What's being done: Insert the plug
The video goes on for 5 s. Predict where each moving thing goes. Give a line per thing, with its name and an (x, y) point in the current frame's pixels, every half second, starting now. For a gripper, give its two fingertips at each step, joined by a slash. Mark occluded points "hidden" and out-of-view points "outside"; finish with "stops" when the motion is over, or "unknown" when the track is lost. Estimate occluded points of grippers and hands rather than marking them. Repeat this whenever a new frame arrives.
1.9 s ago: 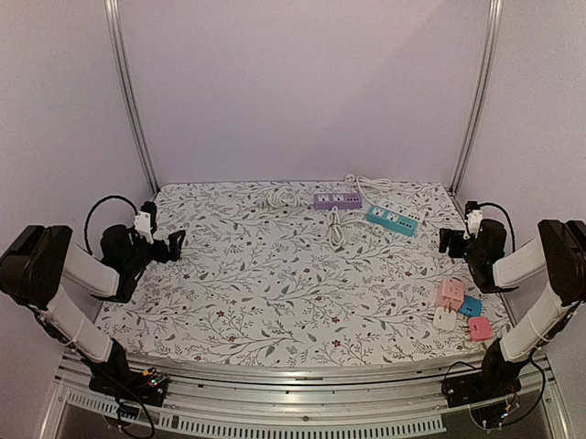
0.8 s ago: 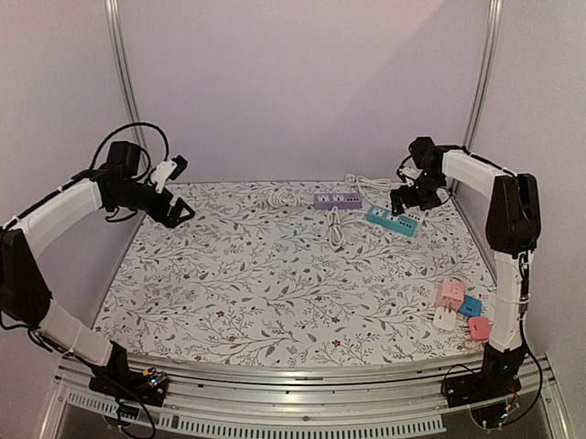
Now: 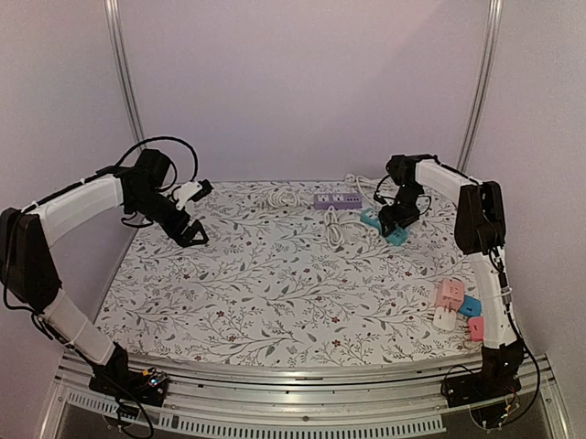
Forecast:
teal power strip: (384, 227) (350, 260) (314, 296) (299, 311) stops
white bundled cord of teal strip: (333, 228) (282, 235) (234, 276) (214, 293) stops
pink cube adapter: (450, 294) (450, 294) (450, 294) (450, 294) (450, 294) (450, 294) (443, 293) (374, 274) (266, 254) (254, 241) (264, 203)
robot's left gripper: (189, 222)/(207, 241) (187, 219)/(205, 239) (182, 219)/(198, 243) (181, 219)/(197, 243) (183, 224)/(198, 248) (182, 225)/(198, 249) (182, 225)/(198, 249) (178, 187)/(193, 211) (232, 201)/(221, 244) (241, 219)/(229, 269) (236, 191)/(234, 242)
robot's right gripper: (384, 235)/(399, 229) (354, 273)/(363, 263) (311, 325)/(310, 308) (311, 316)/(311, 281) (413, 244)/(447, 238) (434, 282)/(468, 284) (434, 287)/(454, 290) (344, 224)/(367, 215) (257, 260)/(262, 230) (250, 248)/(258, 220) (262, 203)/(275, 185)

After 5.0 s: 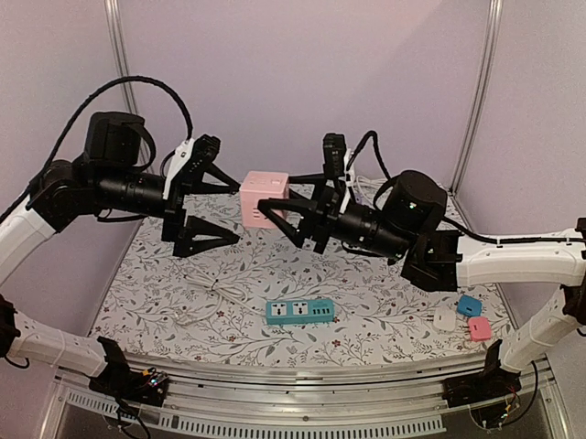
teal power strip: (299, 311) (299, 311) (299, 311) (299, 311) (299, 311) (299, 311) (299, 311) (301, 312) (308, 320) stops
white bundled cord of teal strip: (214, 293) (214, 293) (214, 293) (214, 293) (214, 293) (214, 293) (214, 293) (211, 305) (210, 330) stops
pink cube adapter: (265, 199) (261, 201) (255, 224) (255, 246) (255, 246) (265, 241) (315, 246) (336, 256) (320, 283) (311, 304) (309, 309)
robot's left gripper: (240, 189)/(238, 238) (260, 203)/(257, 224) (252, 210)/(250, 238) (249, 236)/(244, 266) (248, 237)/(243, 267) (250, 227)/(245, 275) (218, 286)/(208, 318) (205, 295)/(204, 310) (208, 321)/(208, 349) (206, 302)/(213, 330) (208, 298)/(216, 326)
robot's right gripper: (262, 202)/(275, 183) (259, 206)/(270, 184) (258, 226)/(279, 184) (271, 265)/(282, 215) (249, 256)/(256, 225) (256, 248)/(266, 226) (326, 251)/(349, 243) (328, 251)/(352, 246) (310, 272)/(335, 269) (297, 300)/(321, 293) (299, 305)/(322, 296)

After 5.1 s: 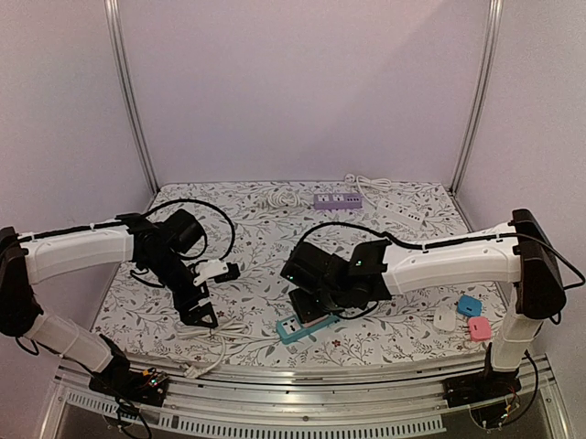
white plug adapter: (444, 319) (444, 319) (444, 319) (444, 319) (444, 319) (444, 319) (444, 319) (437, 317) (418, 309) (397, 303) (396, 303)
robot's left gripper: (208, 298)/(216, 326) (207, 298)/(216, 326) (207, 298)/(216, 326) (206, 297)/(215, 325) (206, 294)/(215, 323) (206, 292)/(215, 321) (204, 287)/(214, 316) (203, 285)/(213, 315) (203, 285)/(213, 315) (202, 284)/(212, 315) (198, 278)/(208, 310)
robot's right gripper: (297, 304)/(320, 295) (298, 305)/(321, 296) (295, 308)/(317, 298) (299, 313)/(322, 304) (297, 310)/(320, 302) (290, 299)/(327, 279) (433, 288)/(453, 289) (436, 315)/(459, 319) (414, 305)/(435, 312) (380, 284)/(411, 277) (400, 307)/(392, 275)

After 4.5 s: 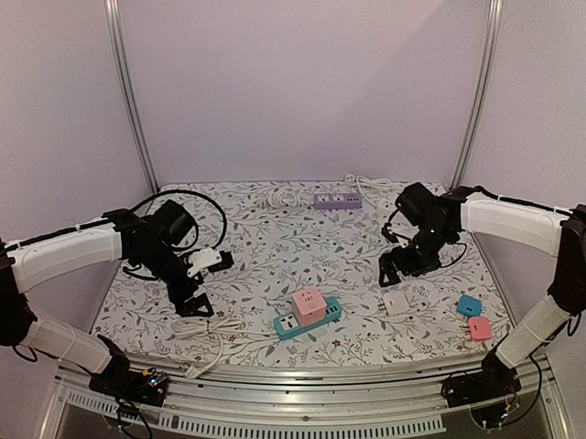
white plug adapter: (396, 303) (396, 303) (396, 303) (368, 285) (299, 237) (238, 197) (230, 198) (227, 201) (219, 189) (218, 188) (241, 198)
robot's left gripper: (202, 284)/(212, 315) (198, 278)/(208, 309) (196, 278)/(207, 309) (193, 275)/(203, 306) (206, 196)/(216, 222) (230, 178)/(238, 199) (234, 193)/(238, 197) (230, 197)/(231, 200) (217, 185)/(216, 188) (216, 184)/(215, 187) (201, 175)/(193, 220)
robot's right gripper: (381, 285)/(411, 275) (400, 308)/(391, 276) (401, 315)/(390, 291) (394, 307)/(387, 287) (316, 251)/(313, 216) (243, 223)/(248, 189) (232, 216)/(240, 182) (241, 231)/(259, 183) (233, 210)/(245, 183) (220, 201)/(221, 199) (243, 219)/(244, 214)

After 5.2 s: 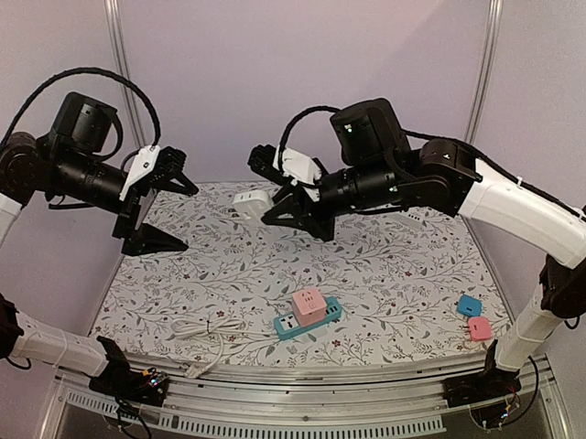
white plug adapter: (254, 204) (277, 237) (284, 224) (281, 226) (278, 222) (277, 222) (275, 227) (270, 255) (256, 249) (242, 243) (234, 246)
robot's left gripper: (199, 194)/(189, 247) (267, 210)/(264, 244) (277, 225)/(276, 229) (256, 223)/(256, 230) (265, 225)/(266, 231) (261, 226)/(261, 232) (257, 224)/(264, 258) (261, 242)/(264, 260) (264, 253)/(264, 260) (238, 245)/(240, 251) (229, 249)/(230, 255)
robot's right gripper: (263, 219)/(265, 213) (290, 244)/(290, 238) (294, 235)/(294, 228) (300, 257)/(301, 209) (284, 232)/(283, 218) (282, 242)/(282, 235) (283, 244)/(283, 237) (285, 269)/(284, 262) (282, 273)/(282, 252) (319, 294)/(319, 256) (329, 328)/(327, 299)

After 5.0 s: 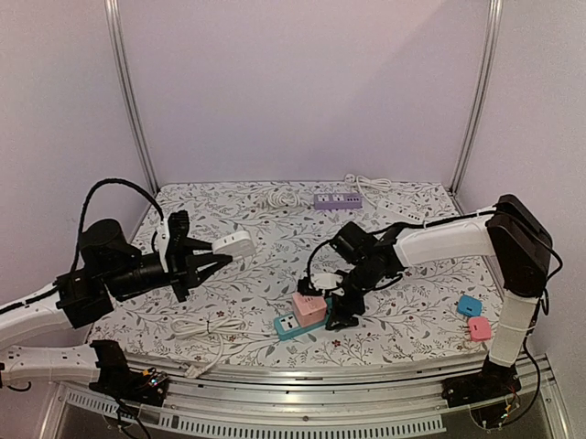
teal power strip: (308, 318) (309, 333) stops
pink cube adapter: (309, 306) (310, 321) stops
white plug adapter: (233, 247) (233, 250) (270, 266) (300, 274) (310, 277) (309, 280) (315, 287) (321, 288) (314, 291) (306, 301) (308, 301)
robot's left gripper: (228, 249)/(230, 255) (229, 253)/(231, 259) (258, 280)/(259, 286) (300, 275)/(301, 279) (309, 279)/(310, 284) (294, 262)/(301, 295) (286, 278)/(290, 308) (291, 287)/(293, 317) (298, 288)/(302, 315) (299, 297)/(301, 307) (301, 301)/(302, 306)
robot's right gripper: (328, 328)/(327, 300) (316, 346)/(321, 318) (321, 326)/(329, 295) (328, 276)/(326, 249) (322, 280)/(321, 277) (318, 287)/(317, 282) (321, 291)/(321, 286) (333, 296)/(332, 290) (322, 292)/(322, 287) (315, 307)/(314, 302) (316, 306)/(315, 301)

